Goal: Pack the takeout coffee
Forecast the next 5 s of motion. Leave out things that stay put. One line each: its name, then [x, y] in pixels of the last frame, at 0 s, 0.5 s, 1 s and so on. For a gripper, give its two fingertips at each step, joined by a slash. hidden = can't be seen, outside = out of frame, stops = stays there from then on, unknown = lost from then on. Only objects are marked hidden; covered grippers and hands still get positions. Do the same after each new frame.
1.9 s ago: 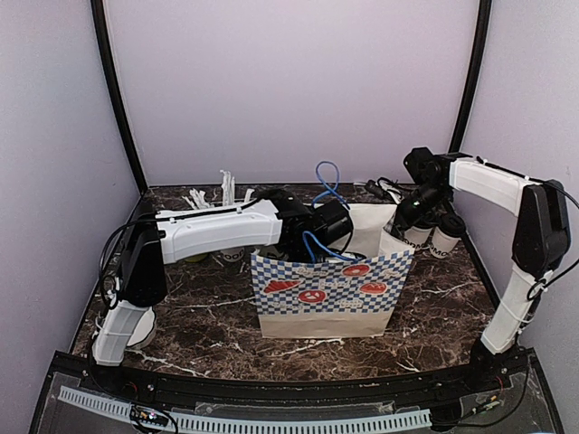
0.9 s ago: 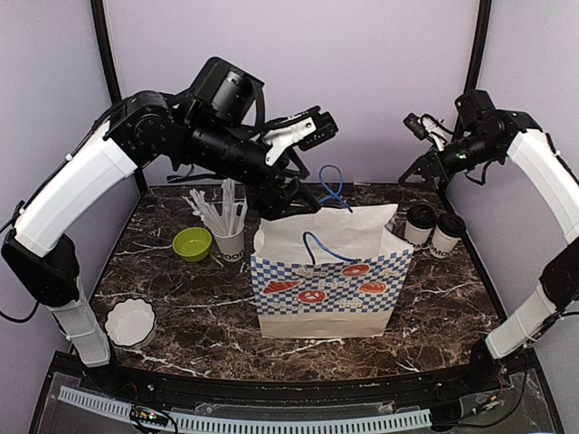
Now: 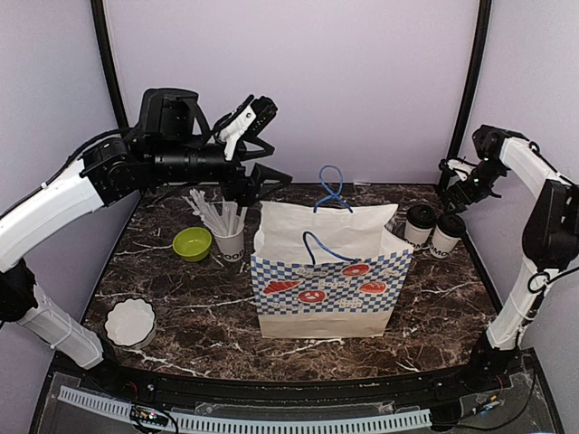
white coffee cup with black lid: [446, 236] [446, 236] [446, 236] [448, 232] [450, 225] [453, 218] [425, 170] [397, 175] [366, 195] [347, 209] [345, 216]
robot's left gripper: [273, 152]/[290, 182] [275, 163]/[292, 192] [277, 166]/[294, 196] [278, 169]/[294, 198] [278, 169]/[294, 198] [283, 162]/[299, 193] [293, 193]/[304, 221] [298, 194]/[307, 214] [301, 210]/[303, 214] [298, 214]/[298, 214] [297, 211]/[297, 211]
robot's right gripper: [446, 213]/[464, 203] [449, 219]/[467, 209] [445, 226]/[460, 217] [445, 227]/[460, 219] [450, 227]/[464, 219] [457, 212]/[471, 203] [447, 166]/[455, 149] [436, 183]/[434, 156] [408, 197]/[402, 168] [365, 213]/[360, 181] [364, 218]/[356, 185]

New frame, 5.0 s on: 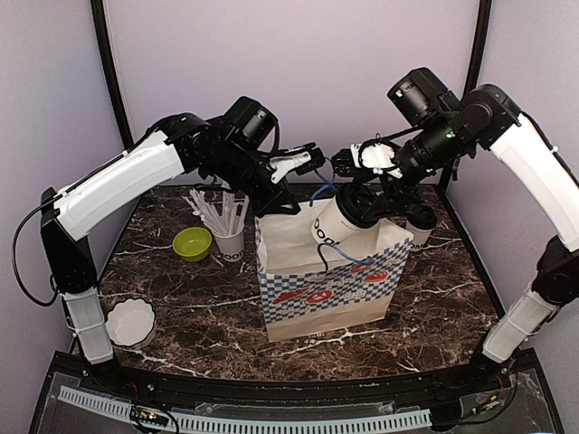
checkered paper bag: [329, 269] [333, 267] [335, 270] [338, 276] [340, 285] [343, 299] [346, 307] [346, 307] [345, 300] [342, 292] [343, 285]
white coffee cup with black lid: [345, 216] [350, 238] [357, 263] hidden hidden hidden [351, 293] [354, 292] [357, 288] hidden hidden
robot's left gripper: [297, 211]/[297, 211] [296, 196]/[300, 204] [276, 150]/[293, 176] [242, 122]/[267, 139] [251, 141]/[274, 157] [261, 175]/[275, 190] [273, 199]/[277, 220] [281, 208]/[282, 232] [283, 213]/[283, 236] [283, 215]/[282, 238] [278, 214]/[280, 238]
robot's right gripper: [364, 218]/[356, 185] [364, 228]/[356, 195] [368, 252]/[361, 217] [386, 293]/[376, 257] [390, 305]/[376, 271] [389, 304]/[375, 271] [372, 312]/[358, 280] [373, 310]/[361, 278] [371, 305]/[361, 273] [367, 302]/[358, 271] [363, 305]/[352, 275]

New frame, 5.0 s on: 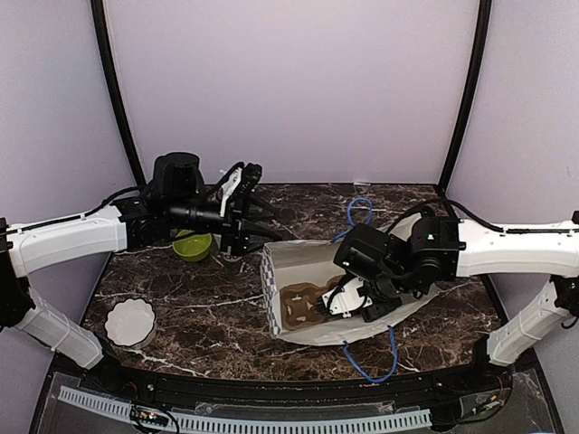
checkered paper bag: [344, 286] [337, 267] [333, 261] [332, 263] [336, 264] [337, 264] [337, 264] [337, 260] [335, 289] [334, 306] [332, 292]
white coffee cup with black lid: hidden hidden hidden hidden hidden hidden hidden [350, 278] [350, 300] [350, 313] [350, 311]
brown cardboard cup carrier: [327, 302] [323, 297] hidden hidden hidden hidden hidden [326, 280] [324, 291] [323, 299] [323, 299]
robot's left gripper: [279, 214]/[280, 238] [265, 205]/[270, 227] [263, 205]/[268, 225] [262, 204]/[267, 226] [259, 175]/[266, 198] [290, 170]/[294, 184] [328, 192]/[331, 203] [336, 191]/[336, 191] [337, 236]/[337, 236] [337, 253]/[337, 254] [344, 225]/[344, 225]
robot's right gripper: [363, 306]/[353, 276] [354, 290]/[344, 263] [354, 279]/[347, 256] [353, 280]/[348, 258] [342, 282]/[332, 247] [341, 255]/[331, 215] [396, 199]/[397, 152] [432, 183]/[448, 149] [427, 188]/[443, 156] [427, 195]/[443, 163] [426, 204]/[442, 173]

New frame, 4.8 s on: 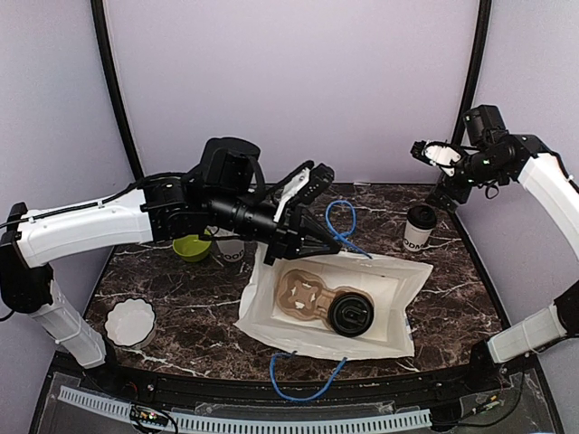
checkered paper bag: [334, 302] [330, 281] [327, 263] stops
white coffee cup with black lid: [419, 227] [419, 227] [419, 227] [419, 227] [419, 228] [421, 229] [427, 217] [420, 152] [385, 160] [347, 200] [313, 223]
robot's left gripper: [338, 247]/[338, 247] [331, 199]/[332, 199] [311, 181]/[323, 185] [295, 158]/[313, 169] [293, 161]/[311, 172] [293, 161]/[311, 172] [286, 162]/[305, 174] [258, 155]/[278, 168] [242, 154]/[264, 166] [226, 152]/[249, 163] [213, 156]/[236, 166]
robot's right gripper: [427, 201]/[443, 169] [420, 214]/[433, 188] [423, 210]/[437, 195] [415, 217]/[429, 205] [416, 219]/[429, 209] [419, 222]/[431, 212] [426, 214]/[438, 203] [425, 149]/[438, 136] [417, 136]/[423, 113] [373, 202]/[371, 171] [321, 224]/[320, 194]

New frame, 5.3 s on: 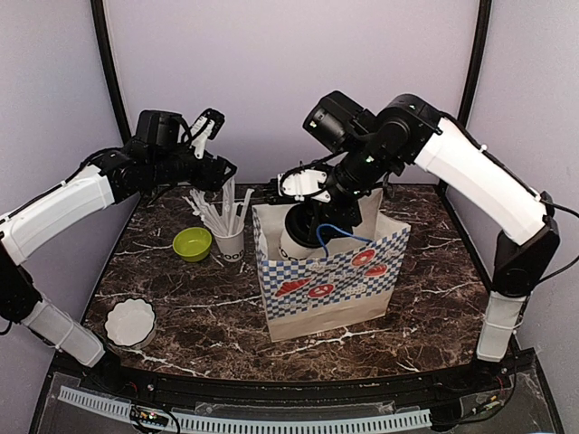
checkered paper bag: [327, 263] [331, 273] [349, 318] [322, 296] [301, 283] [288, 254] [287, 254] [286, 262] [315, 284] [328, 298] [326, 284]
white coffee cup with black lid: [303, 234] [312, 276] hidden hidden [290, 256] [305, 228] [287, 258] [291, 283] [329, 289] [329, 301] [328, 297]
brown cardboard cup carrier: hidden hidden hidden hidden hidden hidden hidden [281, 283] [312, 291] [320, 296] [320, 295]
robot's left gripper: [211, 158]/[235, 170] [208, 158]/[231, 169] [208, 160]/[231, 171] [205, 159]/[227, 170] [207, 162]/[228, 173] [190, 154]/[212, 164] [182, 155]/[204, 164] [195, 157]/[218, 168] [200, 158]/[223, 169] [199, 160]/[222, 171] [213, 164]/[234, 174]
robot's right gripper: [312, 241]/[309, 209] [323, 292]/[314, 256] [346, 345]/[325, 309] [322, 336]/[303, 297] [295, 268]/[292, 233] [305, 233]/[309, 204] [286, 268]/[282, 235] [305, 294]/[296, 258] [345, 302]/[334, 267] [349, 311]/[334, 276] [333, 317]/[319, 281]

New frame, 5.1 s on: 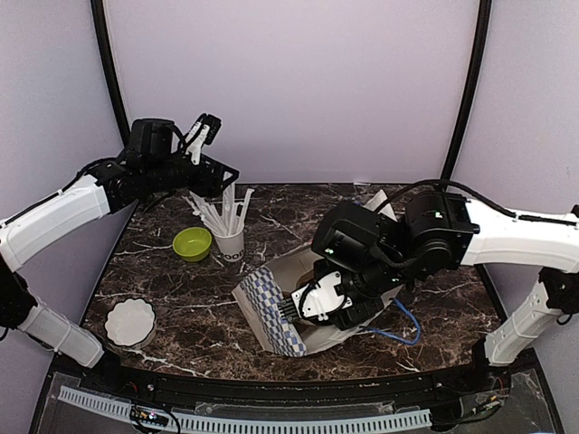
checkered paper bag: [324, 278] [313, 276] [311, 268] [311, 265] [316, 263] [329, 268] [330, 272] [330, 278] [331, 291] [330, 306] [328, 308]
white coffee cup with black lid: [327, 295] [324, 283] [322, 282] [319, 282] [319, 281] [318, 280] [317, 281] [307, 281] [299, 292] [293, 301] [287, 297]
brown cardboard cup carrier: [319, 294] [311, 299] [311, 297] [311, 294] stops
robot's left gripper: [216, 164]/[237, 174] [240, 173]/[251, 184] [278, 202]/[290, 221] [283, 222]/[287, 229] [298, 214]/[298, 214] [311, 215]/[311, 215] [290, 172]/[296, 205] [244, 156]/[266, 189] [204, 146]/[232, 166] [190, 140]/[219, 158] [191, 143]/[221, 162]
robot's right gripper: [332, 317]/[318, 282] [333, 303]/[321, 266] [338, 298]/[327, 259] [340, 300]/[329, 262] [337, 297]/[327, 259] [335, 298]/[324, 260] [337, 314]/[323, 278] [313, 304]/[301, 268] [312, 315]/[297, 280] [310, 332]/[292, 299] [303, 317]/[288, 284]

